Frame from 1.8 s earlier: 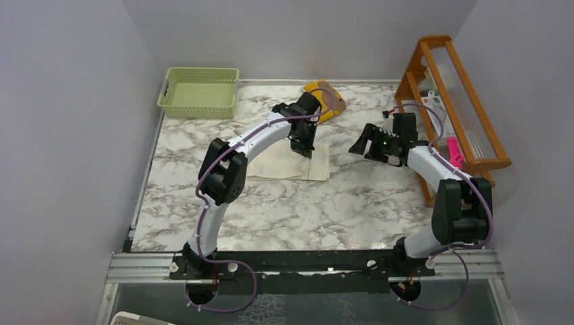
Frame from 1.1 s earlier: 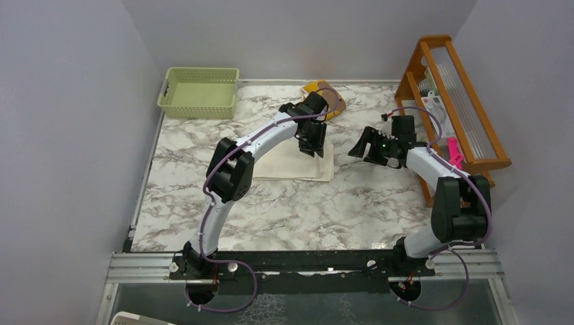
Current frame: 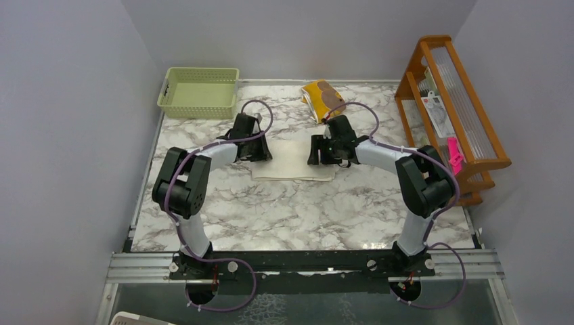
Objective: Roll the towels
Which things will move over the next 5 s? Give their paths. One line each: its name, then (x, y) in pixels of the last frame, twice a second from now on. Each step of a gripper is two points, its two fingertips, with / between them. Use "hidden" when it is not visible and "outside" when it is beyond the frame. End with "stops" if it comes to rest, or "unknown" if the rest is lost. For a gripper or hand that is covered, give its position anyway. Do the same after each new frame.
robot's left gripper: (268, 158)/(272, 157) (266, 176)/(269, 175) (302, 184)/(304, 183) (300, 182)/(303, 181) (295, 186)/(298, 185) (289, 175)/(296, 173) (244, 150)/(254, 146) (256, 168)/(265, 164) (259, 172)/(267, 169) (254, 166)/(262, 163) (259, 161)/(266, 158)
robot's right gripper: (309, 163)/(323, 162) (304, 150)/(318, 149) (283, 137)/(296, 136) (280, 138)/(293, 136) (289, 138)/(303, 137) (292, 128)/(306, 125) (298, 165)/(308, 141) (301, 203)/(303, 182) (303, 196)/(303, 187) (297, 196)/(297, 194) (293, 186)/(294, 185)

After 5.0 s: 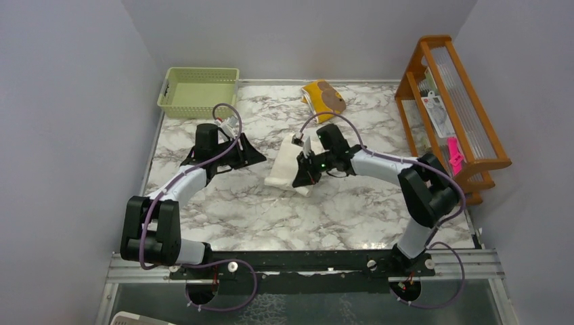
white towel: (294, 165) (295, 169) (294, 176) (293, 164) (288, 150) (286, 147) stops
robot's left gripper: (259, 160)/(266, 158) (271, 164)/(277, 163) (271, 161)/(278, 159) (279, 152)/(279, 152) (277, 168)/(277, 168) (270, 160)/(270, 160) (264, 150)/(264, 150) (280, 166)/(280, 166) (276, 170)/(277, 169) (272, 169)/(272, 168) (267, 159)/(268, 159)
robot's right gripper: (293, 185)/(293, 185) (292, 196)/(293, 196) (299, 183)/(309, 172) (296, 165)/(297, 165) (284, 137)/(284, 137) (288, 140)/(302, 123) (283, 125)/(286, 122) (284, 169)/(284, 169) (288, 172)/(289, 172) (305, 170)/(306, 170) (288, 170)/(291, 162)

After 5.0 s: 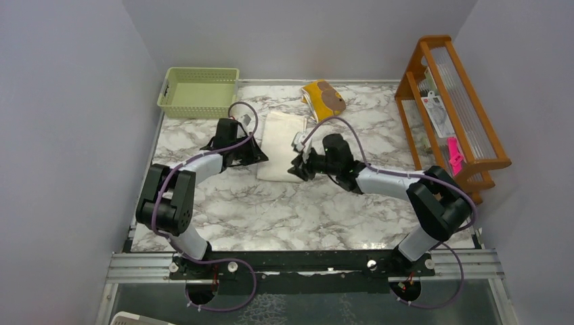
robot's left gripper: (267, 158)/(268, 158) (254, 151)/(254, 151) (246, 152)/(247, 152) (248, 155)/(249, 155) (263, 161)/(263, 161) (277, 170)/(277, 170) (277, 164)/(277, 164) (273, 165)/(274, 164) stops
robot's right gripper: (287, 170)/(290, 163) (277, 191)/(278, 168) (272, 178)/(272, 177) (274, 173)/(274, 172) (275, 172)/(275, 172) (278, 170)/(279, 170) (278, 169)/(278, 170) (278, 169)/(279, 170) (279, 157)/(290, 156) (298, 158)/(309, 142) (287, 172)/(288, 154)

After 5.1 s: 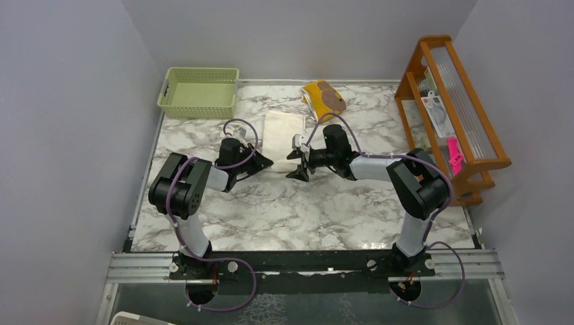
robot's right gripper: (286, 175)/(287, 158) (288, 180)/(289, 167) (277, 165)/(277, 149) (283, 175)/(282, 167) (284, 172)/(284, 169) (290, 175)/(291, 171) (304, 171)/(307, 168) (269, 163)/(274, 151) (273, 185)/(275, 173) (276, 180)/(279, 167) (280, 176)/(283, 162)

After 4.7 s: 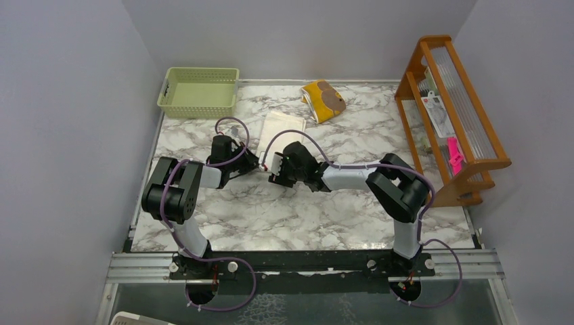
white towel: (281, 144) (280, 143) (279, 143) (279, 145) (279, 156) (282, 161) (286, 159) (286, 159) (287, 159) stops
robot's left gripper: (263, 162)/(263, 162) (263, 162)/(263, 162) (262, 162)/(263, 162) (262, 162)/(262, 162) (259, 163)/(259, 163) (246, 143)/(252, 140) (255, 185)/(264, 179) (261, 179)/(270, 172) (266, 178)/(273, 173) (271, 174)/(271, 173) (271, 171)/(271, 170)
robot's right gripper: (278, 177)/(281, 164) (280, 177)/(284, 163) (280, 168)/(284, 156) (280, 177)/(283, 166) (278, 181)/(279, 180) (286, 188)/(286, 188) (289, 184)/(290, 184) (289, 185)/(290, 185) (290, 186)/(290, 186) (287, 179)/(295, 177) (281, 185)/(289, 161)

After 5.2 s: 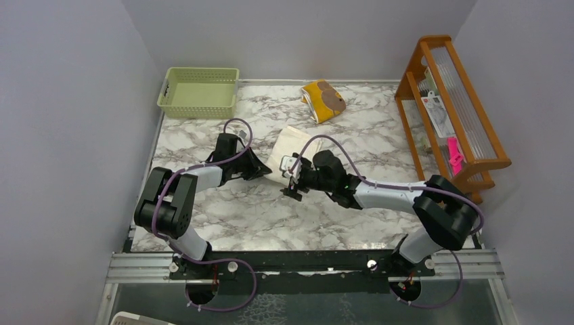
white towel: (291, 157) (291, 157) (289, 162) (286, 167) (283, 172) (286, 170) (282, 175) (278, 182) (283, 166) (286, 161) (287, 163)
robot's left gripper: (270, 171)/(271, 171) (270, 171)/(271, 170) (268, 170)/(269, 170) (262, 167)/(264, 165) (252, 151)/(259, 146) (262, 171)/(270, 167) (268, 179)/(276, 175) (259, 183)/(267, 177) (246, 180)/(254, 174) stops
robot's right gripper: (280, 190)/(285, 167) (280, 189)/(283, 172) (277, 186)/(279, 177) (271, 185)/(272, 183) (277, 189)/(278, 188) (281, 186)/(282, 187) (276, 186)/(276, 186) (268, 194)/(269, 194) (276, 190)/(276, 189) (286, 163)/(287, 163) (279, 177)/(280, 176)

